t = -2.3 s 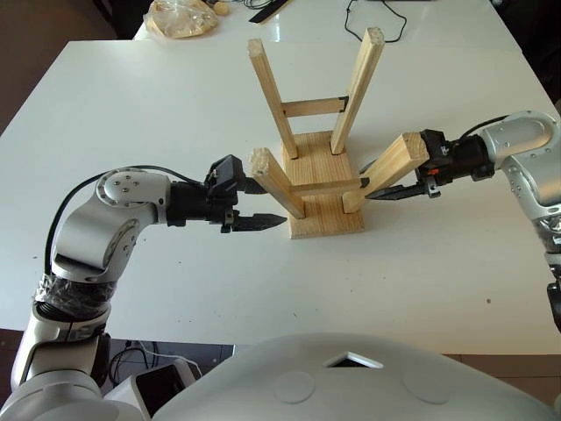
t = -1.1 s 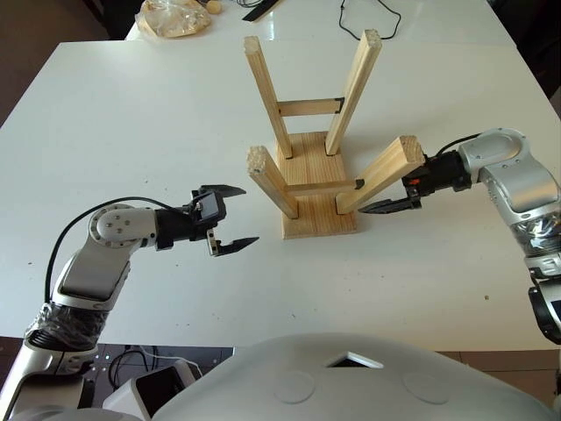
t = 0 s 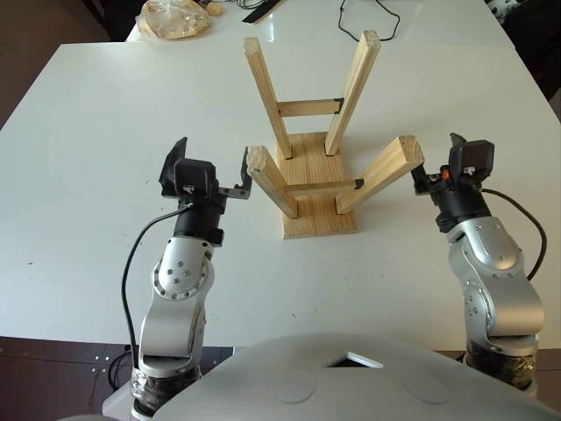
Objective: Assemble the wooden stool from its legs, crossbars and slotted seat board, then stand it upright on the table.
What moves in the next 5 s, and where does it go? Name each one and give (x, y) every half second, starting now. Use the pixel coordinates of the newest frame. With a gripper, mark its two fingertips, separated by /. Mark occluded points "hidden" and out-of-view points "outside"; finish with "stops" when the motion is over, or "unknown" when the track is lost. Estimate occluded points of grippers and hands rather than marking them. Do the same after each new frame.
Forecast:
wooden stool: (321, 150) (325, 148) (323, 148) (326, 145) (334, 141) (343, 137) (341, 133) (332, 123) (310, 120) (288, 118) (303, 135)
left gripper: (187, 137)/(247, 146) (209, 135)/(266, 151) (216, 144)/(273, 161) (226, 156)/(279, 179) (255, 158)/(303, 191) (258, 156)/(296, 191) (269, 151)/(305, 184) (277, 178)/(304, 211) (248, 146)/(275, 175) (219, 114)/(246, 140) (207, 139)/(240, 166)
right gripper: (451, 132)/(410, 147) (427, 126)/(389, 134) (411, 126)/(374, 134) (413, 143)/(384, 159) (405, 191)/(392, 218) (380, 226)/(375, 255) (385, 196)/(378, 223) (391, 161)/(380, 188) (374, 148)/(363, 174) (358, 135)/(345, 160) (375, 164)/(365, 190)

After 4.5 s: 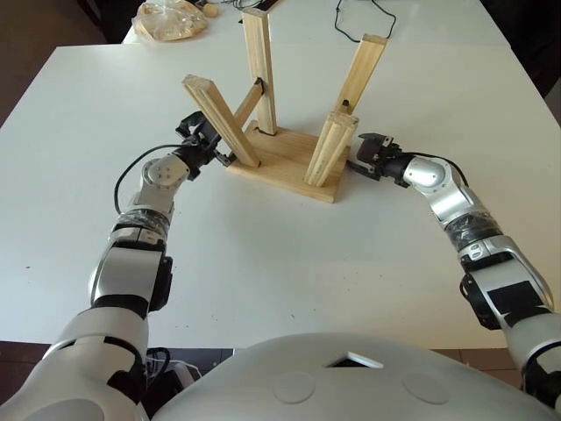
wooden stool: (288, 118) (303, 135) (312, 146) (321, 157) (342, 185) (324, 191) stops
left gripper: (219, 114)/(246, 140) (207, 139)/(240, 166) (205, 165)/(239, 193) (216, 194)/(245, 224) (224, 219)/(252, 253) (225, 231)/(248, 271) (209, 204)/(234, 246) (198, 202)/(221, 244) (218, 226)/(237, 268) (247, 244)/(262, 282) (256, 250)/(266, 268)
right gripper: (358, 135)/(345, 160) (375, 164)/(365, 190) (389, 176)/(379, 202) (394, 185)/(384, 211) (394, 227)/(390, 255) (405, 215)/(404, 253) (408, 212)/(410, 254) (424, 208)/(423, 245) (411, 219)/(407, 254) (389, 233)/(383, 267) (382, 246)/(379, 265)

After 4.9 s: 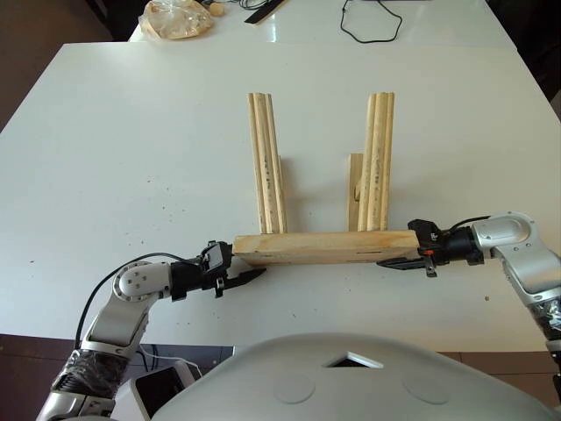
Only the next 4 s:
wooden stool: (323, 192) (333, 194) (342, 201) (330, 211) (309, 207) (301, 196) stops
left gripper: (256, 250)/(266, 268) (255, 251)/(264, 268) (240, 247)/(247, 264) (220, 270)/(231, 296) (222, 284)/(229, 310) (231, 268)/(234, 288) (207, 248)/(220, 269) (179, 214)/(206, 232) (182, 167)/(219, 176)
right gripper: (380, 244)/(376, 263) (393, 254)/(389, 272) (426, 260)/(423, 279) (449, 263)/(449, 283) (432, 236)/(435, 251) (415, 189)/(413, 194) (423, 155)/(415, 150) (425, 151)/(411, 152) (427, 161)/(400, 171)

